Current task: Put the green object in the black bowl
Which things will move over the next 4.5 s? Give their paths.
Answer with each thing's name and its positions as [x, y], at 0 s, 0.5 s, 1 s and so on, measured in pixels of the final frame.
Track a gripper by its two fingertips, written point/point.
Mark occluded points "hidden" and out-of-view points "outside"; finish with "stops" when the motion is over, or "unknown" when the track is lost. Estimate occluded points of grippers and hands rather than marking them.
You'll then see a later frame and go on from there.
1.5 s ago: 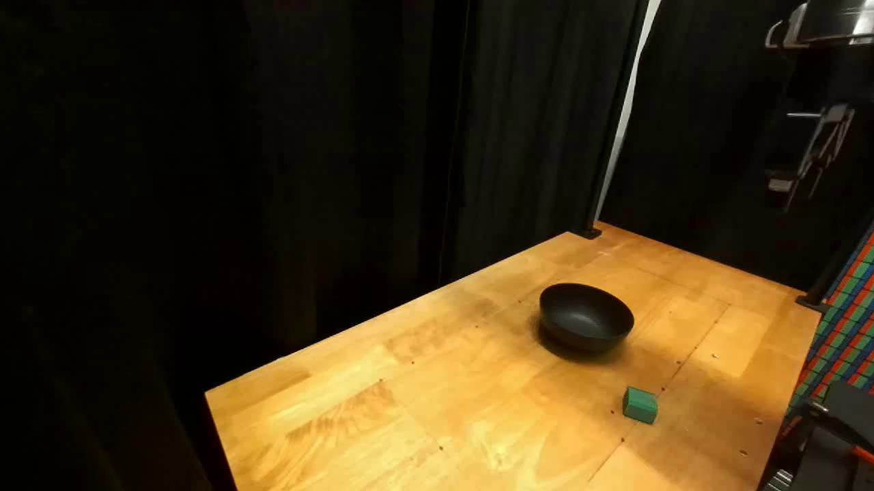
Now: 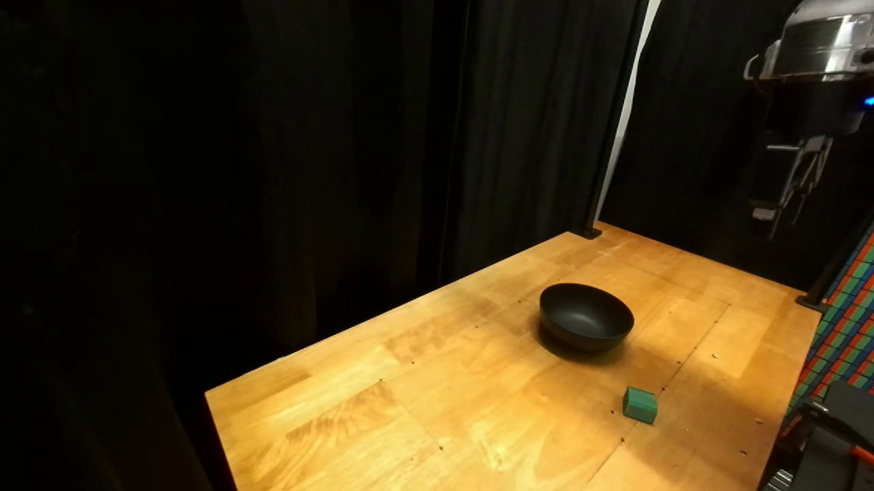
green block: [639, 405] [639, 405] [639, 405] [640, 409] [644, 414] [648, 404] [648, 391] [624, 364] [599, 338] [583, 321]
gripper: [781, 224]/[758, 240] [707, 299]/[683, 319] [665, 355]/[638, 377] [661, 392]/[633, 415] [656, 408]/[627, 432] [645, 417]/[631, 427] [646, 383]/[633, 390] [617, 307]/[604, 312] [608, 275]/[579, 282] [648, 273]/[606, 279]

